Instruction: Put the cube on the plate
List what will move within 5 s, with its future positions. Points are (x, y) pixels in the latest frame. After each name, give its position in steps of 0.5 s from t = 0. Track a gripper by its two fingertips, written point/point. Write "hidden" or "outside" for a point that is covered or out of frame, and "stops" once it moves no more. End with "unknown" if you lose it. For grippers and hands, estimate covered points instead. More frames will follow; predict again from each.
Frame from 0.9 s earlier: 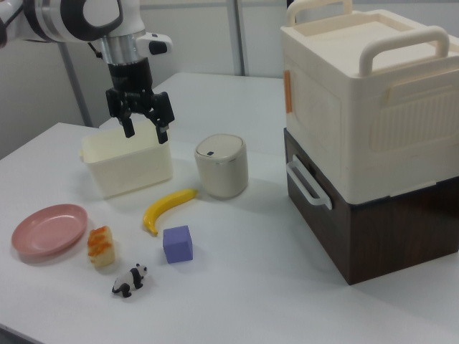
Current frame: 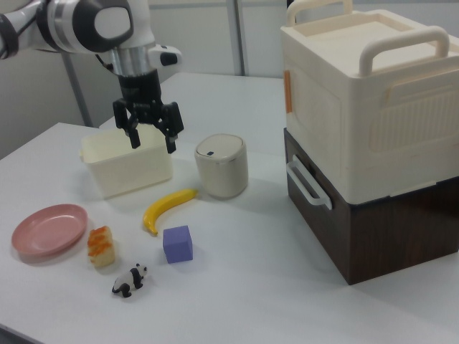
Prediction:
purple cube: (178, 244) (178, 244) (178, 244) (178, 244) (178, 244) (141, 236) (98, 225) (54, 214) (55, 216) (64, 220) (65, 221)
gripper: (172, 152)/(139, 148) (184, 179)/(148, 178) (198, 211)/(161, 213) (195, 235)/(159, 239) (190, 243)/(167, 247) (168, 223)/(147, 227) (103, 204)/(81, 209) (60, 208)/(38, 215) (64, 200)/(30, 209) (99, 172)/(67, 178) (150, 149)/(120, 152)

